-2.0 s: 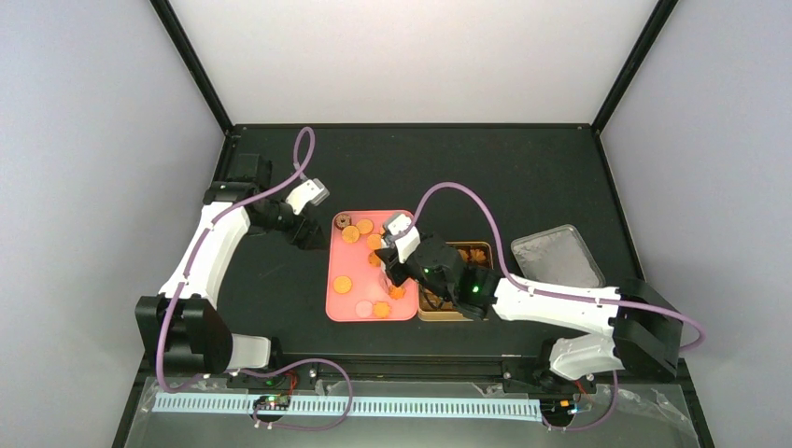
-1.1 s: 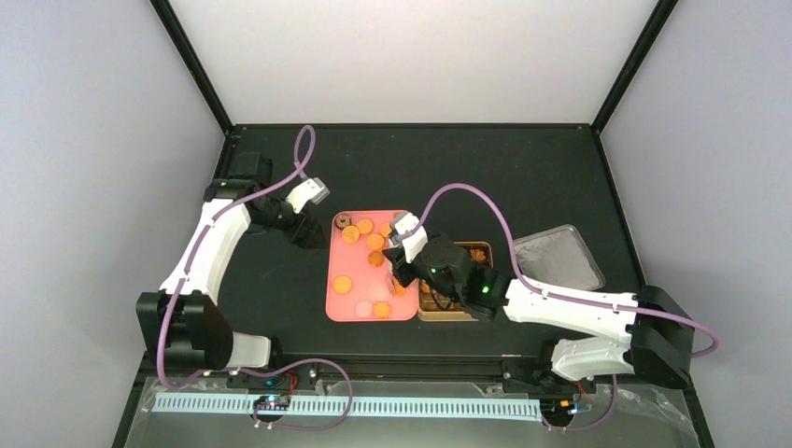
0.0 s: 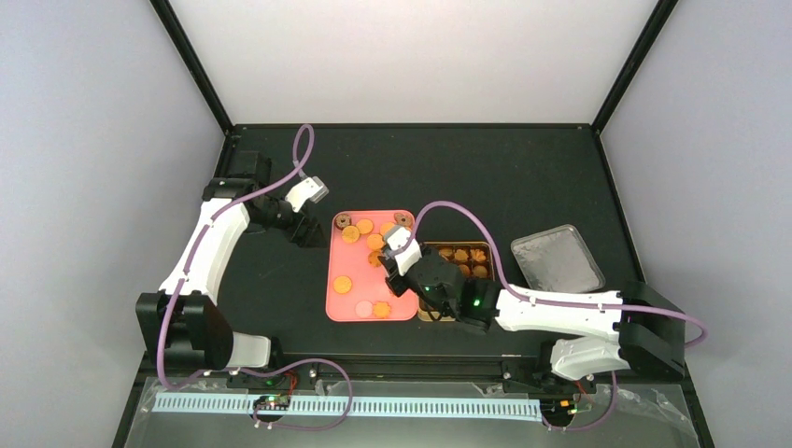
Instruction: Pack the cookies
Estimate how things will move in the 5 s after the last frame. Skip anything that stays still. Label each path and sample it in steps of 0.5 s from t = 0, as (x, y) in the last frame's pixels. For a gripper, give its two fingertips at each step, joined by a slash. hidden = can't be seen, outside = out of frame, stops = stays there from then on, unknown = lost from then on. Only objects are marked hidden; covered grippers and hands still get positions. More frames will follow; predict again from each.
metal tongs: hidden hidden hidden hidden hidden hidden (404, 292) (407, 290) (444, 270) (474, 282) (474, 282)
orange swirl cookie: hidden hidden hidden hidden (389, 298) (389, 298) (390, 297) (393, 294) (416, 265) (446, 276) (447, 283)
pink round cookie: (389, 283) (389, 283) (389, 283) hidden hidden hidden (382, 291) (385, 289) (406, 258) (429, 270) (429, 270)
right gripper: (395, 295)/(403, 288) (394, 295)/(402, 289) (392, 295)/(401, 288) (388, 295)/(397, 288) (384, 295)/(392, 288) (386, 296)/(395, 289) (395, 299)/(402, 291) (396, 296)/(403, 288) (431, 276)/(439, 265) (460, 285)/(468, 272) (459, 283)/(467, 272)

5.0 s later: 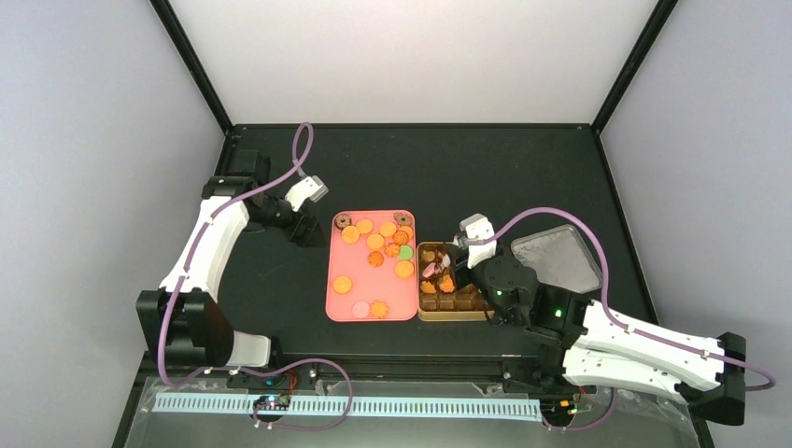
metal tongs: (474, 282) (478, 282) (485, 281) (479, 282) (483, 281) (481, 279) (480, 278) (485, 275) (481, 272) (440, 273) (399, 276)
right gripper: (459, 283)/(467, 272) (460, 285)/(469, 272) (466, 286)/(475, 274) (461, 286)/(469, 275) (465, 281)/(475, 271) (464, 279)/(473, 269) (462, 276)/(472, 266) (468, 271)/(478, 262) (464, 266)/(473, 258) (426, 274)/(435, 267) (387, 284)/(396, 278)

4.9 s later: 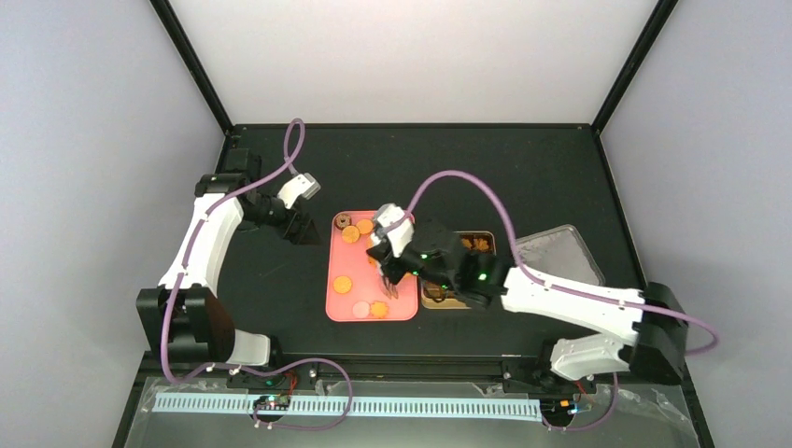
metal tongs: (402, 275) (386, 282) (381, 287) (396, 292) (403, 291) (403, 292) (404, 292) (418, 287) (477, 274) (498, 273) (496, 272)
orange round cookie: (379, 309) (379, 309) (380, 309) (385, 308) (393, 309) (390, 307) (393, 306) (404, 296) hidden (479, 274) (473, 274)
right gripper: (390, 282)/(398, 276) (376, 291)/(385, 284) (374, 299)/(382, 292) (391, 303)/(398, 295) (400, 302)/(407, 293) (399, 303)/(407, 295) (398, 304)/(406, 297) (409, 299)/(417, 290) (459, 278)/(468, 270) (476, 272)/(486, 265) (474, 269)/(484, 262)

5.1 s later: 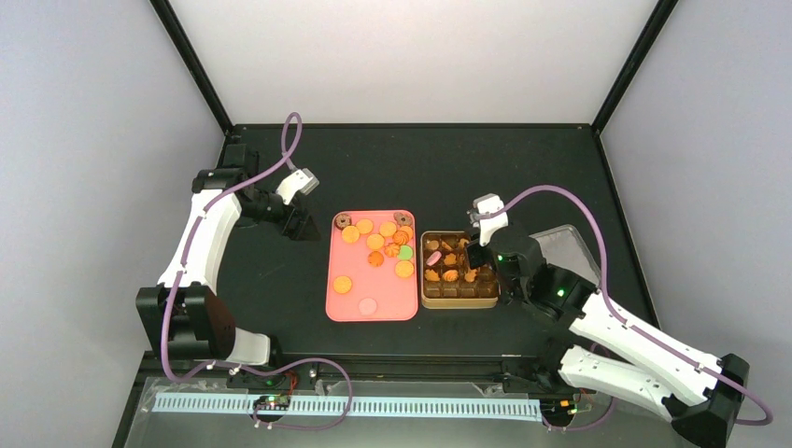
metal tongs: (495, 271) (496, 271) (495, 271) (494, 267) (456, 261) (383, 268) (364, 277) (372, 284) (380, 290) (384, 292) (388, 282)
right gripper: (473, 269)/(483, 261) (475, 269)/(485, 261) (473, 269)/(483, 261) (470, 265)/(480, 257) (439, 263)/(449, 256) (372, 282)/(382, 275) (356, 296)/(366, 288) (366, 300)/(375, 291) (376, 304)/(384, 294) (381, 304)/(388, 295) (382, 293)/(390, 285)

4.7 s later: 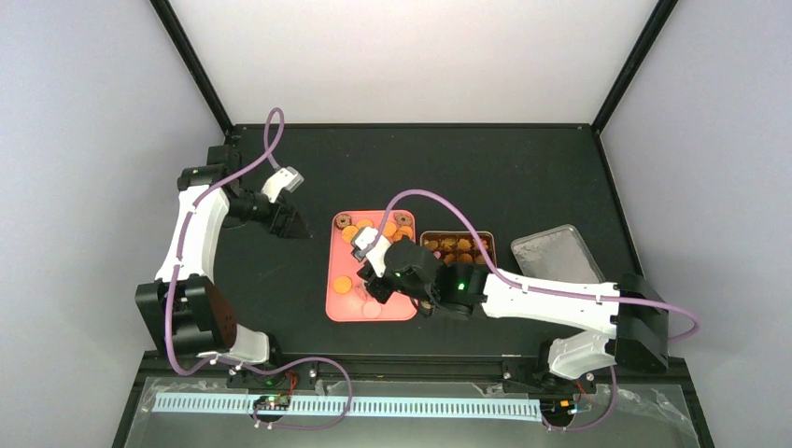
metal tongs: (385, 290) (391, 275) (388, 276) (385, 280) (383, 283) (382, 283) (379, 280) (373, 283) (368, 284) (370, 285) (375, 287)
left gripper: (303, 240)/(311, 236) (308, 252)/(316, 249) (313, 259)/(321, 255) stops
right gripper: (380, 302)/(387, 293) (384, 285)/(392, 277) (384, 285)/(393, 279) (383, 287)/(393, 281) (380, 288)/(390, 283) (377, 288)/(387, 283) (375, 285)/(385, 280) (368, 287)/(378, 282) (360, 290)/(371, 284) (363, 294)/(373, 288) (368, 296)/(378, 290)

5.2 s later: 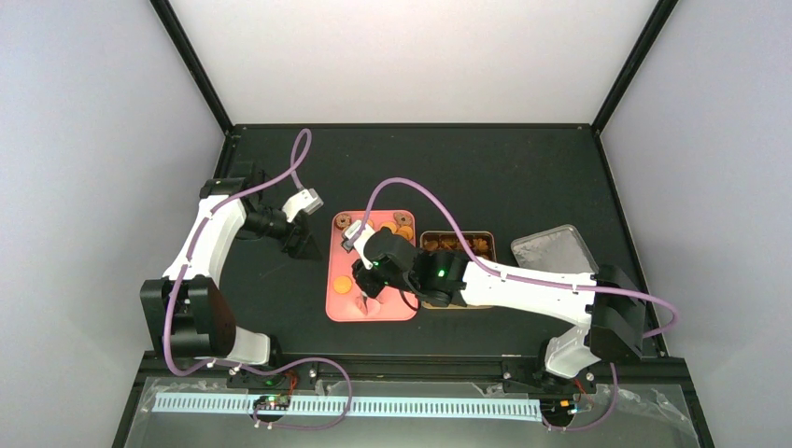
metal tongs: (376, 287) (432, 269) (478, 257) (498, 267) (518, 279) (540, 299) (556, 310) stops
pink round cookie: (372, 306) (416, 278) (455, 259) (477, 267) (490, 272) stops
left gripper: (316, 261)/(323, 257) (315, 259)/(322, 255) (315, 257)/(322, 254) (315, 257)/(323, 254) (316, 257)/(323, 254) (316, 257)/(323, 254) (318, 258)/(325, 254) (329, 260)/(336, 257) stops
right gripper: (369, 297)/(379, 291) (418, 272)/(428, 265) (457, 254)/(467, 247) (469, 255)/(479, 249) (477, 255)/(488, 250) (477, 254)/(491, 249) (485, 256)/(501, 253) (515, 270)/(531, 273) (526, 286)/(542, 292) (536, 294)/(552, 300) (543, 289)/(557, 296)

